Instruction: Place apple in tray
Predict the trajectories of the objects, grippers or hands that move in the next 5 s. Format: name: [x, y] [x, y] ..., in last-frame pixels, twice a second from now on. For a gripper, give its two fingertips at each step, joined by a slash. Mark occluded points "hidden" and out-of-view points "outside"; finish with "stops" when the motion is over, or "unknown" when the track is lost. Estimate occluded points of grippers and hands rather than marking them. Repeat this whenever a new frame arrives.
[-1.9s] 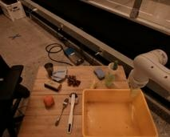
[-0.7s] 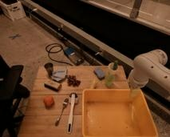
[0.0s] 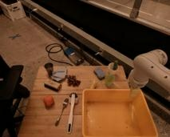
robot's right gripper: [132, 97]/[128, 81] [132, 97]/[128, 81] [119, 93]/[114, 78] [100, 93]/[93, 78] [98, 93]/[91, 78] [92, 91]/[85, 76] [72, 91]/[64, 77] [60, 95]/[51, 82] [59, 95]/[49, 82] [51, 99]/[40, 87] [49, 102]/[38, 92]

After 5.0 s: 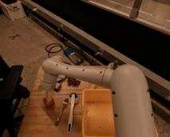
red apple: [49, 102] [49, 102] [49, 102] [49, 102] [49, 100] [52, 92] [68, 87] [88, 88] [102, 102] [105, 108] [107, 112]
robot's right gripper: [49, 102]/[38, 92] [47, 107]/[36, 97] [51, 108]/[40, 99] [50, 108]/[42, 100] [46, 103]/[45, 102] [49, 95]/[48, 94] [66, 89]/[65, 88] [85, 90]/[84, 89] [99, 105]/[99, 101] [103, 119]/[102, 103] [103, 121]/[104, 101]

